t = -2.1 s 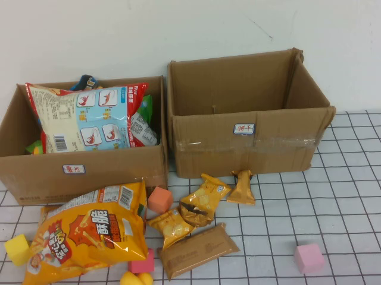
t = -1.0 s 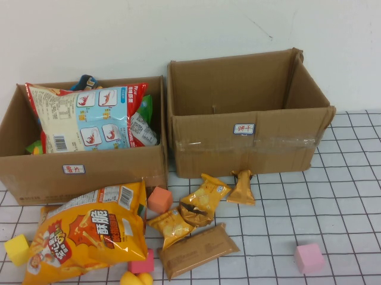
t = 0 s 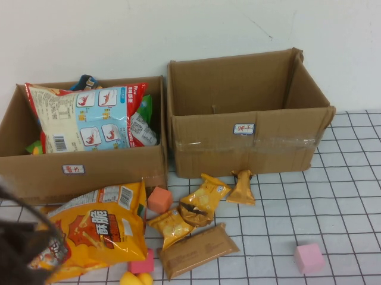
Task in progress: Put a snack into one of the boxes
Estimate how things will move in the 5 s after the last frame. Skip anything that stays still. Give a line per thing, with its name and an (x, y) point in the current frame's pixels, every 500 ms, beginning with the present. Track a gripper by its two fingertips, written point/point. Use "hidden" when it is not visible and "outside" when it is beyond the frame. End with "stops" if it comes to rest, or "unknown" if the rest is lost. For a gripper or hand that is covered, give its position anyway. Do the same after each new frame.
large orange chip bag: (89, 233) (89, 233) (89, 233) (88, 234) (85, 232) (80, 227) (78, 206) (83, 144) (77, 79) (68, 47) (77, 92)
blue and cream shrimp cracker bag: (87, 120) (87, 120) (87, 120) (87, 120) (87, 120) (87, 120) (87, 119) (87, 120) (87, 120) (87, 121) (87, 129)
robot's left gripper: (38, 233)/(52, 239) (103, 255)/outside (106, 226)/(114, 269) (119, 220)/(119, 262) (118, 229)/(118, 242) (107, 226)/(107, 227) (77, 166)/(77, 166) (55, 69)/(55, 70) outside outside (75, 19)/(78, 20)

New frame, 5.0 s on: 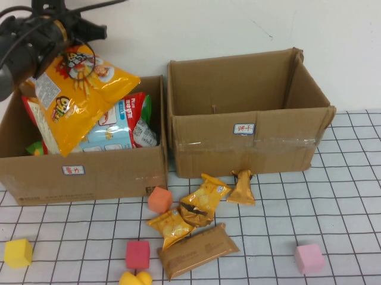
large orange chip bag: (77, 92) (77, 95) (77, 95) (77, 95) (88, 94) stops
blue and cream shrimp cracker bag: (87, 129) (87, 129) (87, 129) (87, 129) (93, 130) stops
robot's left gripper: (75, 19)/(78, 20) (73, 36)/(87, 37) outside (68, 53)/(68, 53) (89, 77)/(90, 77) (75, 29)/(75, 29) (5, 62)/(5, 62) outside outside outside outside
robot's right gripper: outside outside outside outside outside outside outside outside outside outside (337, 221)/(337, 221)

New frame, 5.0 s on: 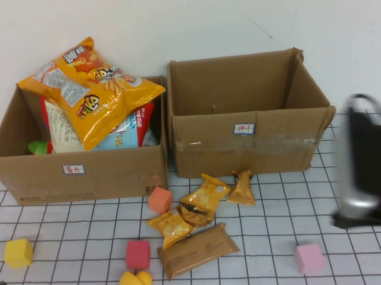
small gold-brown snack packet: (195, 215) (195, 215) (195, 215) (194, 212) (185, 199) hidden hidden hidden hidden hidden hidden
robot's right gripper: (337, 221)/(337, 221) (224, 227)/(223, 210) (189, 227)/(197, 195) (199, 227)/(205, 206) (192, 206)/(194, 204) (217, 81)/(219, 79) (245, 92)/(268, 79) outside outside outside outside

